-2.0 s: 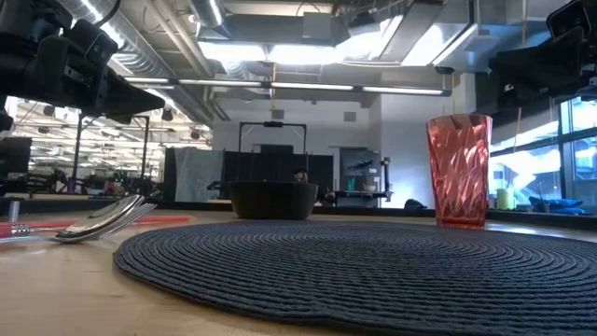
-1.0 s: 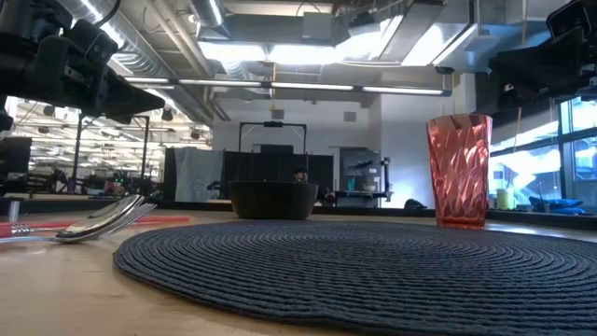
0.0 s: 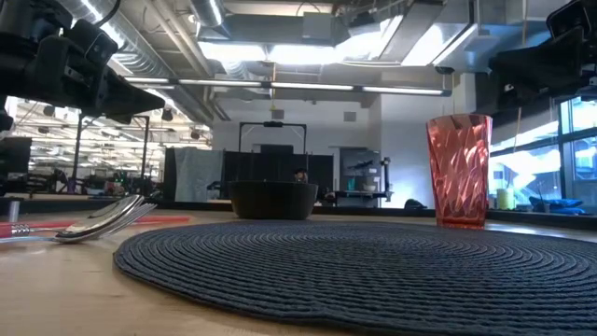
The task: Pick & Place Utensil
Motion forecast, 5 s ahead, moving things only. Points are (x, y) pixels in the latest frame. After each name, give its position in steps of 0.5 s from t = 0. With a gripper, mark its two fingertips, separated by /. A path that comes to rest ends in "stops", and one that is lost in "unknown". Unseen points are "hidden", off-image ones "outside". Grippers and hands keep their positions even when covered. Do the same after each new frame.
black bowl: (272, 200) (272, 200) (272, 200) (272, 200) (272, 200) (272, 200) (272, 200) (272, 200) (272, 200) (272, 200) (282, 177)
robot's left gripper: (163, 105)/(163, 104) (163, 105)/(163, 104) (163, 105)/(163, 104) (167, 83)/(167, 83) (191, 58)/(191, 58) (270, 108)/(271, 108) (295, 131)/(300, 130) (284, 165)/(286, 167) (279, 190)/(284, 195) (280, 197)/(283, 201) (288, 181)/(288, 181)
robot's right gripper: (501, 72)/(494, 75) (501, 72)/(494, 75) (501, 72)/(494, 75) (500, 66)/(494, 71) (501, 61)/(494, 65) (501, 59)/(494, 64) (516, 52)/(507, 56) (516, 54)/(507, 58) (515, 61)/(507, 65) stops

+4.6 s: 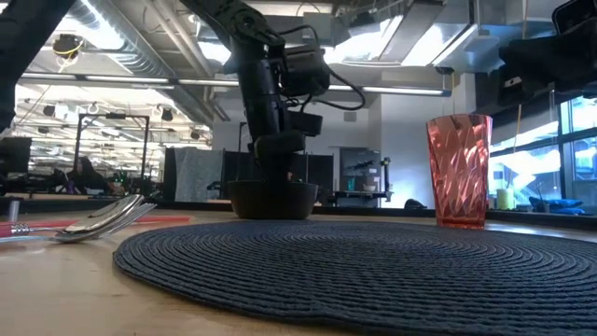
black bowl: (272, 200) (285, 172) (347, 140) (386, 180) (400, 203) stops
robot's left gripper: (280, 197)/(283, 200) (295, 165)/(295, 165) (342, 92)/(342, 92) (364, 183)/(364, 183) (357, 197)/(355, 197) (370, 134)/(357, 129) (288, 49)/(285, 47) (228, 18)/(228, 18) (179, 16)/(179, 16) (178, 28)/(178, 28) (184, 41)/(184, 41)
robot's right gripper: (514, 61)/(506, 65) (514, 60)/(506, 64) (514, 58)/(506, 62) (514, 58)/(506, 62) (514, 59)/(506, 64) (514, 60)/(506, 65) (516, 60)/(507, 65) (515, 57)/(506, 62) (503, 49)/(496, 53) (503, 42)/(497, 46) (505, 37)/(498, 42)

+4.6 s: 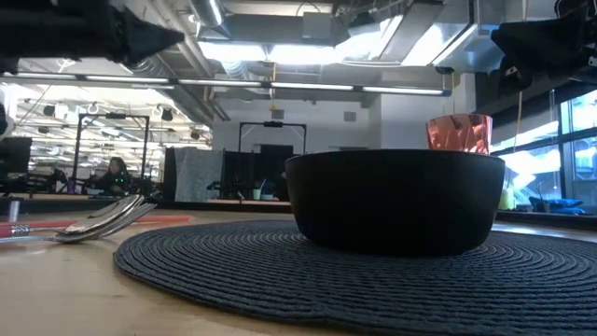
robot's left gripper: (187, 42)/(187, 41) (179, 40)/(179, 40) (177, 62)/(177, 62) (176, 61)/(176, 61) (176, 62)/(176, 61) (176, 63)/(176, 63) (177, 69)/(177, 69) (177, 72)/(177, 72) (177, 74)/(177, 74) stops
robot's right gripper: (503, 42)/(497, 46) (505, 37)/(498, 42) (505, 38)/(498, 43) (504, 45)/(497, 49) (502, 46)/(499, 47) (485, 24)/(484, 25) (462, 51)/(457, 57) (471, 88)/(454, 94) (469, 108)/(459, 113) (464, 127)/(458, 129) (464, 152)/(458, 151)

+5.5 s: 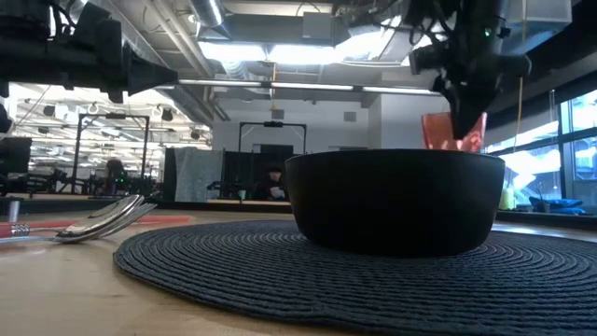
translucent red cup: (453, 168) (459, 121) (460, 133) (461, 146) (462, 158) stops
robot's left gripper: (177, 78)/(177, 78) (177, 80)/(177, 80) (177, 81)/(177, 80) (177, 82)/(177, 82) (177, 82)/(177, 82) (177, 82)/(177, 81) (177, 85)/(177, 85) (177, 85)/(177, 85) (177, 85)/(177, 85) (176, 95)/(176, 95) (174, 118)/(174, 118)
robot's right gripper: (457, 147)/(456, 147) (476, 102)/(475, 102) (493, 135)/(491, 135) (493, 136)/(487, 137) (486, 113)/(472, 117) outside outside outside (512, 6)/(512, 6) (502, 42)/(502, 42) (502, 34)/(501, 35)

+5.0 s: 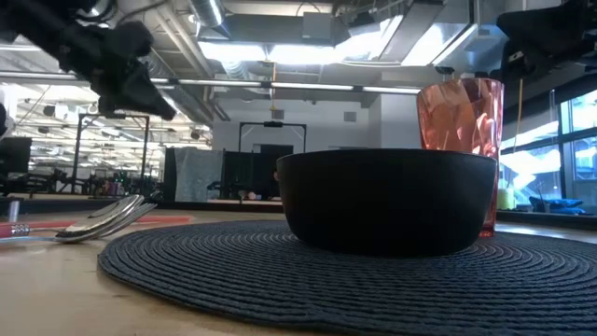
red straw: (103, 222) (103, 222) (103, 222) (103, 222) (103, 222) (106, 221) (137, 160) (194, 114) (291, 91) (387, 68) (445, 54)
robot's left gripper: (174, 118)/(174, 118) (180, 160)/(180, 160) (155, 201)/(164, 202) (155, 217)/(165, 221) (151, 225)/(158, 229) (155, 230)/(155, 230) (199, 161)/(199, 161) outside outside outside outside

